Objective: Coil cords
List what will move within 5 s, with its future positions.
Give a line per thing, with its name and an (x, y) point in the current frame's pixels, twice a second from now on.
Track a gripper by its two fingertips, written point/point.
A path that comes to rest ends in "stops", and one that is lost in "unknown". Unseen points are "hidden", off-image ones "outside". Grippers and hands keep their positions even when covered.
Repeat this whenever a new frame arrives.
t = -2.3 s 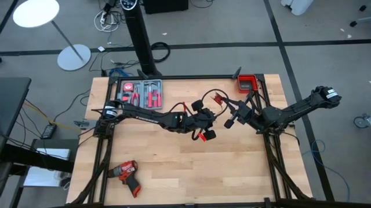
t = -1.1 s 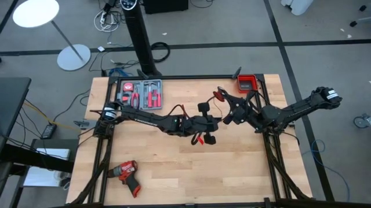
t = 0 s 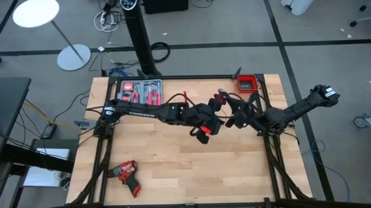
spool of red wire: (221, 97) (221, 95) (224, 99) (226, 102) (228, 105) (229, 106) (230, 101) (228, 93) (225, 95) (227, 95) (228, 97)
robot's left gripper: (223, 123)/(223, 123) (225, 130)/(225, 130) (221, 119)/(221, 119) (221, 108)/(221, 108) (225, 105)/(225, 105) (222, 97)/(222, 97) (226, 98)/(226, 98) (227, 96)/(227, 96) (222, 100)/(222, 100) (217, 100)/(217, 100) (211, 93)/(211, 93)
robot's right gripper: (226, 98)/(226, 98) (227, 94)/(227, 94) (230, 96)/(230, 96) (233, 101)/(233, 101) (233, 105)/(233, 105) (235, 107)/(235, 107) (235, 103)/(235, 103) (235, 90)/(235, 90) (230, 94)/(230, 94) (230, 97)/(230, 97) (231, 97)/(231, 97)

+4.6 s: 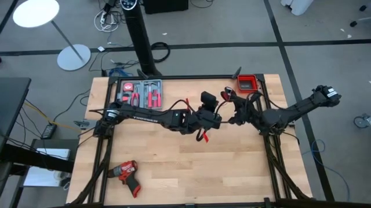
spool of red wire: (227, 95) (228, 98) (229, 100) (230, 99) (231, 95) (229, 93) (224, 93) (223, 96) (222, 101) (221, 108) (221, 116)
robot's left gripper: (217, 102)/(217, 102) (209, 93)/(209, 93) (207, 89)/(207, 89) (203, 91)/(203, 91) (208, 96)/(208, 96) (221, 111)/(221, 111) (224, 117)/(224, 117) (221, 121)/(221, 121) (220, 127)/(220, 132) (210, 137)/(211, 143) (203, 134)/(205, 139)
robot's right gripper: (231, 95)/(231, 95) (232, 98)/(232, 98) (233, 100)/(233, 100) (234, 100)/(234, 100) (235, 97)/(235, 97) (233, 91)/(233, 91) (229, 91)/(229, 91) (228, 96)/(228, 96) (227, 100)/(227, 100) (227, 107)/(227, 107) (227, 116)/(227, 116)

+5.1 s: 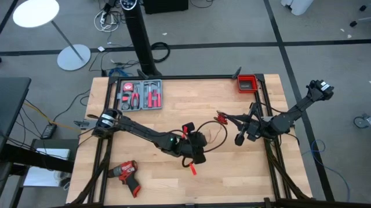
spool of red wire: (221, 118) (221, 118) (220, 122) (219, 125) (219, 127) (218, 123) (217, 117) (217, 116) (218, 115) (217, 117) (214, 127)
robot's left gripper: (203, 135)/(205, 140) (198, 136)/(200, 141) (210, 126)/(212, 132) (210, 124)/(211, 129) (215, 124)/(216, 130) (216, 127)/(216, 127) (211, 123)/(211, 123) (212, 119)/(212, 119) (213, 120)/(213, 120) (214, 120)/(214, 120) (207, 128)/(207, 128)
robot's right gripper: (227, 116)/(227, 116) (226, 117)/(226, 117) (225, 121)/(225, 121) (224, 124)/(224, 124) (224, 125)/(224, 125) (224, 127)/(224, 125) (227, 134)/(228, 129) (216, 137)/(217, 133) (214, 139)/(214, 135) (214, 139)/(214, 138) (223, 137)/(223, 137)

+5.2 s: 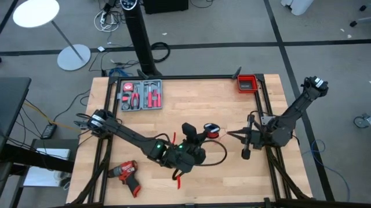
spool of red wire: (212, 131) (221, 152) (221, 153) (222, 151) (222, 149) (221, 151) (221, 149) (219, 148) (218, 148) (218, 149) (215, 144)
robot's left gripper: (207, 133)/(207, 133) (215, 152)/(215, 152) (215, 153)/(215, 153) (215, 151)/(215, 151) (215, 150)/(215, 150) (213, 152)/(213, 152) (213, 151)/(213, 151) (211, 150)/(211, 150) (210, 148)/(210, 148) (210, 148)/(210, 148) (211, 142)/(211, 142)
robot's right gripper: (227, 133)/(228, 133) (222, 136)/(222, 136) (218, 140)/(218, 140) (217, 136)/(217, 136) (222, 134)/(222, 134) (220, 134)/(220, 134) (214, 133)/(214, 133) (214, 133)/(214, 133) (214, 137)/(214, 137) (219, 140)/(219, 140) (220, 132)/(220, 132)

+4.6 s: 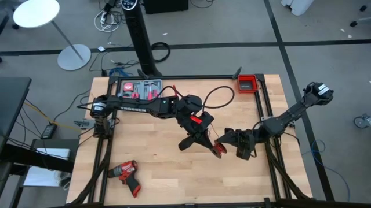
spool of red wire: (219, 149) (214, 143) (207, 138) (211, 137) (219, 143) (223, 146) (225, 144) (227, 143) (228, 142) (228, 141) (229, 151)
robot's left gripper: (211, 147)/(211, 147) (210, 142)/(210, 142) (204, 139)/(204, 139) (204, 135)/(204, 135) (213, 144)/(213, 144) (217, 147)/(217, 147) (219, 145)/(219, 145) stops
robot's right gripper: (219, 141)/(219, 141) (223, 133)/(223, 133) (223, 140)/(225, 139) (222, 143)/(223, 137) (226, 154)/(226, 148) (224, 151)/(223, 146) (220, 153)/(219, 149) (218, 154)/(217, 151) (222, 164)/(221, 160) (218, 166)/(217, 163) (218, 166)/(218, 165)

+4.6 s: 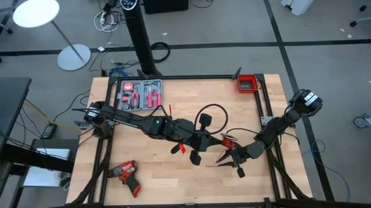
spool of red wire: (228, 141) (229, 153) (230, 166) (231, 173) (231, 171) stops
robot's left gripper: (221, 142)/(221, 142) (221, 145)/(221, 145) (222, 163)/(222, 163) (222, 174)/(222, 174) (217, 169)/(217, 169) (217, 166)/(217, 166) (224, 171)/(224, 171) stops
robot's right gripper: (218, 166)/(216, 163) (219, 166)/(219, 166) (211, 154)/(211, 154) (207, 147)/(207, 147) (211, 146)/(211, 146) (213, 145)/(213, 145) (217, 145)/(217, 143) (230, 159)/(229, 154) (236, 162)/(233, 157) (233, 165)/(231, 161) (230, 164)/(229, 161)

